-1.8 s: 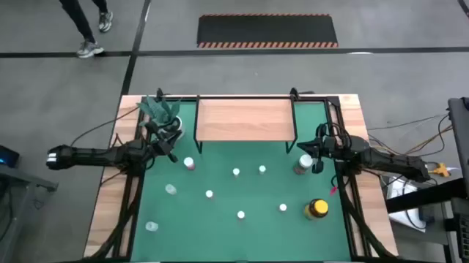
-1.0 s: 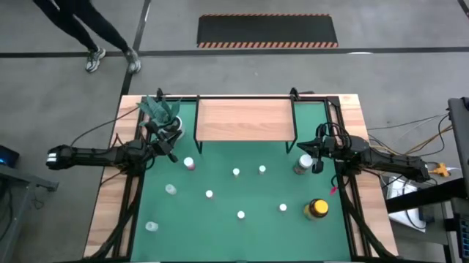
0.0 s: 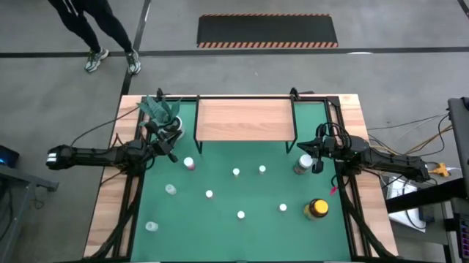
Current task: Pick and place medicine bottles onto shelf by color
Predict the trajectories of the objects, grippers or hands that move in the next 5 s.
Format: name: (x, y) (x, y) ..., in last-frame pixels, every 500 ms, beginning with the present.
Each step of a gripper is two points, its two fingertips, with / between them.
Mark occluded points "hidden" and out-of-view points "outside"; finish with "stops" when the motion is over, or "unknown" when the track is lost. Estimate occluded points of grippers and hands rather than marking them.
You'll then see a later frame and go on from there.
robot's left gripper: (182, 132)/(182, 132) (182, 132)/(182, 132) (182, 132)/(182, 132) (182, 132)/(182, 132) (182, 132)/(182, 132) (182, 132)/(182, 132) (182, 132)/(182, 132) (185, 134)/(186, 134) (175, 124)/(175, 125) (179, 126)/(179, 126) (168, 120)/(168, 120)
robot's right gripper: (294, 147)/(294, 147) (294, 147)/(294, 147) (294, 147)/(294, 147) (294, 147)/(294, 147) (294, 147)/(294, 147) (294, 147)/(294, 147) (294, 149)/(294, 149) (294, 145)/(294, 145) (305, 134)/(305, 134) (305, 132)/(305, 132) (285, 136)/(285, 136)

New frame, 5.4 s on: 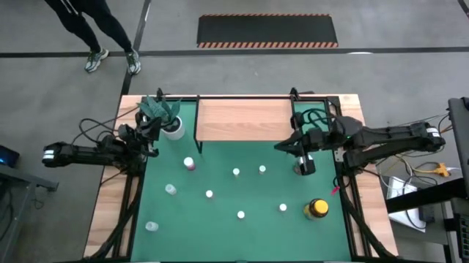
robot's right gripper: (271, 148)/(271, 147) (244, 157)/(244, 157) (234, 153)/(234, 153) (244, 157)/(244, 157) (243, 162)/(243, 162) (240, 171)/(240, 169) (234, 179)/(233, 168) (234, 177)/(234, 165) (235, 177)/(235, 166) stops

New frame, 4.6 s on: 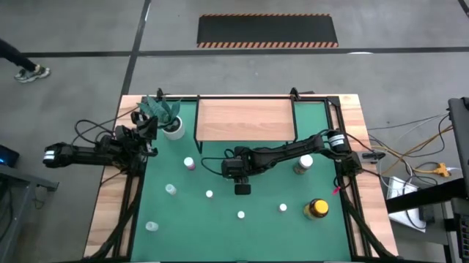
robot's left gripper: (164, 119)/(164, 119) (164, 119)/(164, 119) (163, 119)/(164, 119) (163, 118)/(163, 119) (164, 119)/(164, 119) (165, 119)/(165, 120) (164, 119)/(164, 119) (163, 118)/(163, 119) (166, 121)/(166, 121) (182, 134)/(182, 134) (201, 137)/(201, 138)
robot's right gripper: (235, 175)/(235, 170) (234, 174)/(234, 169) (239, 167)/(239, 161) (252, 124)/(254, 119) (267, 97)/(270, 94) (273, 96)/(277, 94) (276, 104)/(280, 101) (272, 101)/(279, 96) (271, 115)/(274, 111) (253, 157)/(253, 157) (260, 162)/(260, 162)

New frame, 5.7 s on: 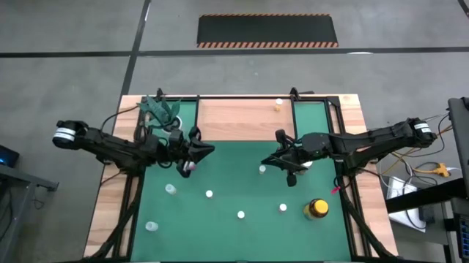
white medicine bottle: (171, 189) (171, 189) (171, 189) (171, 189) (171, 189) hidden hidden hidden hidden hidden (221, 205)
robot's left gripper: (215, 148)/(215, 148) (216, 148)/(216, 149) (216, 148)/(216, 149) (217, 148)/(217, 148) (226, 169)/(226, 169) (191, 188)/(191, 189) (180, 196)/(181, 196) (169, 191)/(178, 196) (163, 187)/(174, 192) (168, 187)/(174, 190) (208, 201)/(211, 206)

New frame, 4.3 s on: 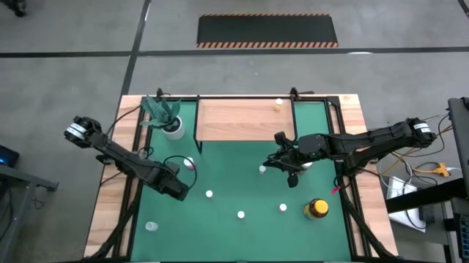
white medicine bottle: hidden hidden (221, 188) (219, 146) (216, 125) (212, 127) (211, 126) (209, 127) (209, 128) (209, 128) hidden
robot's left gripper: (166, 187)/(175, 191) (181, 195)/(186, 198) (227, 178)/(230, 185) (223, 130)/(226, 136) (211, 121)/(214, 127) (210, 123)/(213, 129) (209, 120)/(214, 131) (214, 111)/(218, 121) (216, 119)/(216, 119) (213, 118)/(213, 118) (212, 127)/(212, 127)

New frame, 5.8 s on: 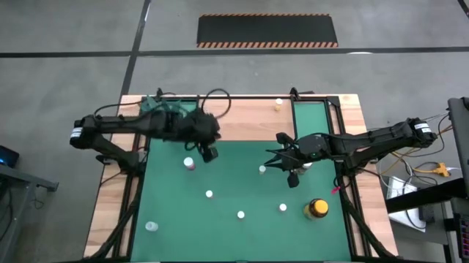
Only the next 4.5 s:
robot's left gripper: (221, 137)/(221, 138) (235, 181)/(235, 181) (227, 199)/(227, 199) (213, 193)/(213, 193) (200, 182)/(200, 183) (197, 180)/(197, 181) (197, 180)/(197, 181) (197, 180)/(197, 181) (192, 176)/(192, 177) (190, 174)/(190, 175)
robot's right gripper: (264, 165)/(264, 165) (255, 171)/(255, 171) (244, 185)/(244, 185) (223, 192)/(223, 191) (211, 196)/(210, 184) (210, 199)/(209, 187) (208, 197)/(207, 189) (208, 196)/(207, 191) (208, 197)/(207, 192) (216, 183)/(217, 177)

